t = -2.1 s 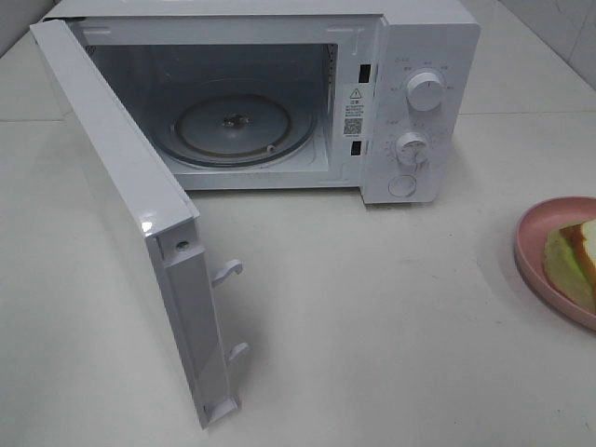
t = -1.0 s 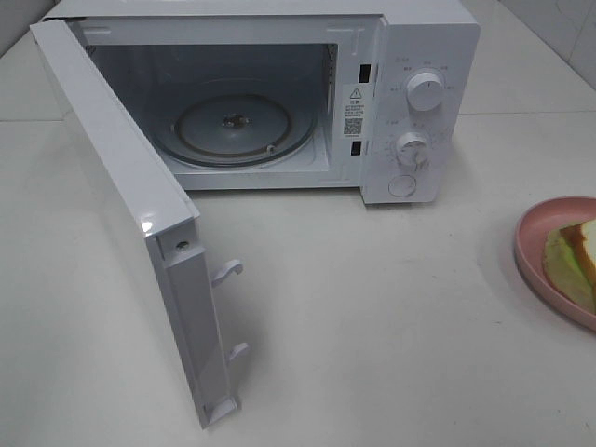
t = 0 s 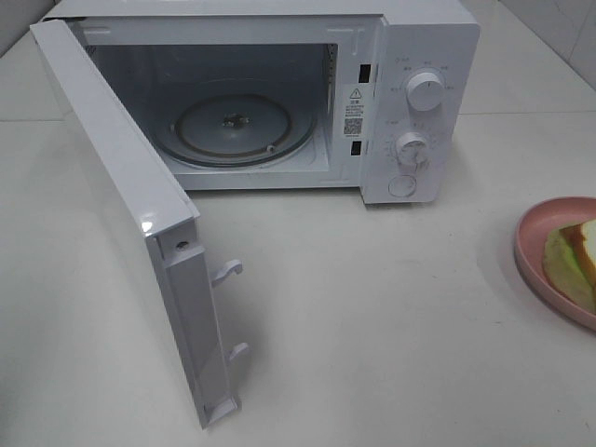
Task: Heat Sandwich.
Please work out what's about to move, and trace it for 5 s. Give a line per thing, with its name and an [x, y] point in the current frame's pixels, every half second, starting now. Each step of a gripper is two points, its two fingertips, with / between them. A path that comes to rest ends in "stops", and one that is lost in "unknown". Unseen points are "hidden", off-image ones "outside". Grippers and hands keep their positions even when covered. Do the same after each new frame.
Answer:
white microwave door: [132, 203] [132, 203] [132, 203] [132, 203] [132, 203] [132, 203] [159, 189] [207, 156] [220, 131] [221, 121] [221, 117]
black robot gripper: outside outside outside outside outside outside [129, 205]/[112, 156] [212, 190]/[184, 145] [281, 154]/[245, 118] [326, 139]/[289, 109] [360, 145]/[322, 116]

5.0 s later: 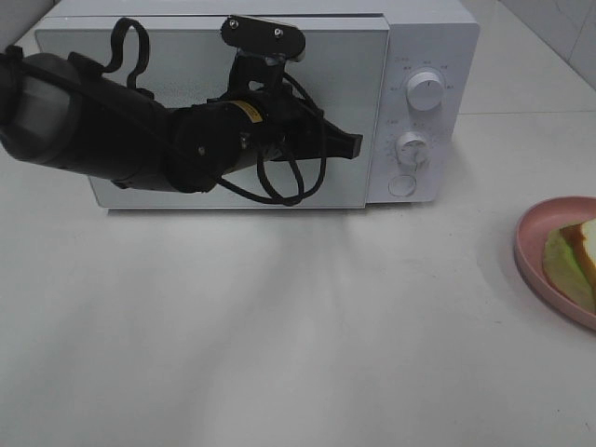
black robot gripper: [359, 145]/[321, 116] [369, 146]/[331, 117] [371, 146]/[332, 117] [368, 144]/[330, 115] [348, 130]/[308, 102] [320, 148]/[287, 120] [308, 220]/[297, 180] outside outside outside outside

